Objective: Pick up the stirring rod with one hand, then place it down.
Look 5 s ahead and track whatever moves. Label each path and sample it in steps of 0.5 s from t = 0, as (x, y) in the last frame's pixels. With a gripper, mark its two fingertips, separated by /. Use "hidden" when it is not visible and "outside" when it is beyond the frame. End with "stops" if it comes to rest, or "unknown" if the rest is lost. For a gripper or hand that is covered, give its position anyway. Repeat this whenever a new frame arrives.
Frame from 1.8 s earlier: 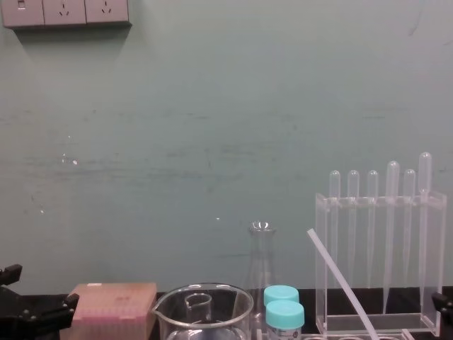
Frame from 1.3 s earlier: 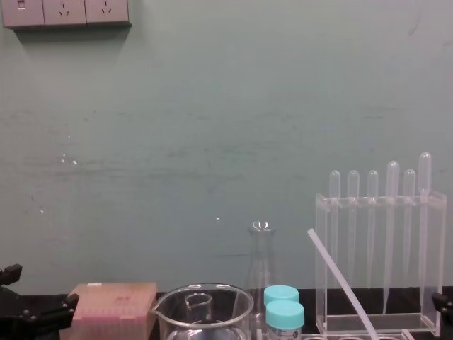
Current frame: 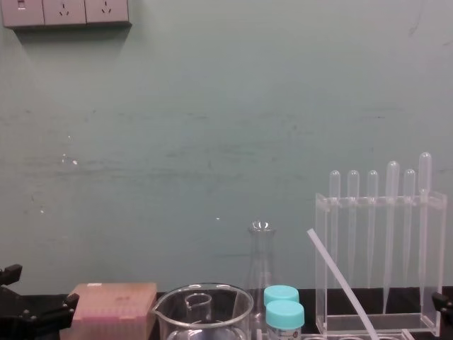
white stirring rod: (359, 311) (359, 311) (359, 311) (359, 311) (359, 311) (359, 311) (360, 310) (360, 259) (371, 225) (389, 222) (388, 219)
right black gripper: (435, 299)/(452, 272) (385, 255)/(419, 220) (337, 230)/(383, 192) (313, 260)/(351, 233) (306, 267)/(340, 244) (311, 263)/(335, 246) (320, 258)/(331, 250) (333, 202)/(338, 197) (351, 163)/(357, 158) (373, 160)/(380, 154) (373, 156)/(380, 150)

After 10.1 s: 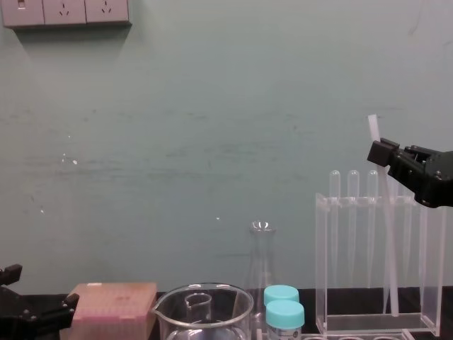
white stirring rod: (387, 215) (386, 213) (387, 218) (387, 245) (379, 280) (376, 303) (374, 305) (371, 320) (369, 328) stops
right black gripper: (372, 152)/(379, 147) (371, 150)/(378, 144) (370, 153)/(377, 146) (368, 180)/(375, 173) (356, 217)/(362, 209) (351, 242)/(357, 235) (349, 245)/(355, 237) (342, 250)/(353, 230) (359, 257)/(374, 231) (395, 264)/(410, 236) (430, 272)/(446, 242)

